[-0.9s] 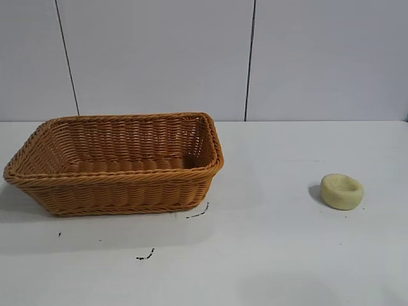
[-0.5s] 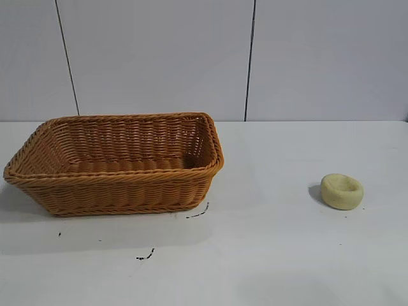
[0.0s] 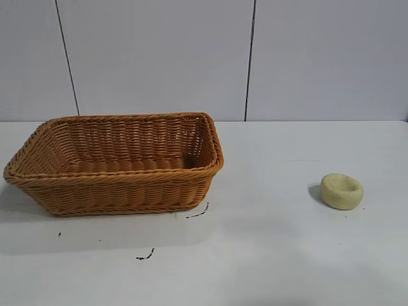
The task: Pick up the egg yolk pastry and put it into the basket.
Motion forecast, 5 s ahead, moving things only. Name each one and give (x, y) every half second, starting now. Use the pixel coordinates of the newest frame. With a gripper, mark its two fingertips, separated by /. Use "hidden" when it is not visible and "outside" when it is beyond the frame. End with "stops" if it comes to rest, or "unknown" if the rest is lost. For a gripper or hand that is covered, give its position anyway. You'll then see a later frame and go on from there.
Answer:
pale yellow egg yolk pastry: (342, 191) (342, 191) (342, 191) (342, 191) (342, 191) (342, 191) (340, 190) (343, 170) (339, 89) (252, 70) (147, 113)
black gripper: outside outside (336, 122)/(403, 126) (316, 151)/(378, 150) (312, 186)/(371, 183) (308, 194)/(367, 192) (330, 194)/(351, 185) (335, 175)/(354, 164) (330, 94)/(351, 82) (245, 75)/(266, 60) (141, 119)/(158, 107)

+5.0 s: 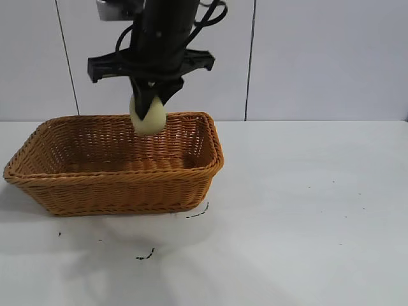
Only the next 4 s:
pale yellow egg yolk pastry: (147, 113) (141, 141) (135, 166) stops
black gripper: (141, 119)/(158, 107) (123, 127)/(161, 115) (115, 130)/(172, 119) (216, 90)/(268, 85) (320, 94)/(376, 94) (341, 102)/(401, 102) outside outside outside

